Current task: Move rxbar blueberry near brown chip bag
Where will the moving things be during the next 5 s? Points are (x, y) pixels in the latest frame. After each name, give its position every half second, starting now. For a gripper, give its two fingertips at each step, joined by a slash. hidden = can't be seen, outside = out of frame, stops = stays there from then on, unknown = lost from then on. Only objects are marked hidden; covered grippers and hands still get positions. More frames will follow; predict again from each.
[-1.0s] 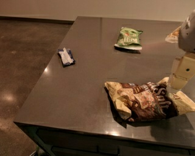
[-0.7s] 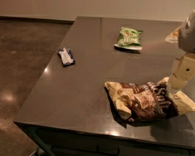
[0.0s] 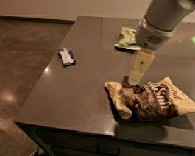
blue and white snack bar: (66, 57) (66, 57) (66, 57) (66, 57) (66, 57) (67, 57) (67, 57) (68, 57) (70, 55) (81, 50) (94, 48)
robot gripper: (133, 83)/(140, 37) (103, 74)/(118, 33) (80, 68)/(102, 36) (63, 65)/(90, 40) (54, 65)/(82, 41) (51, 64)/(77, 43) (56, 63)/(75, 49) (61, 61)/(73, 53) (65, 58)/(73, 52) (75, 52)/(82, 47) (88, 50)/(95, 45)

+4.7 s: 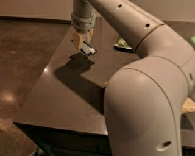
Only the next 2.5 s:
blue and white snack bar: (84, 48) (98, 48) (110, 55) (117, 64) (119, 70) (120, 74)
robot gripper: (79, 50)/(86, 45) (93, 50)/(100, 45) (103, 57)/(110, 52) (110, 66)/(116, 60) (112, 72)/(118, 66) (113, 76)/(119, 70)

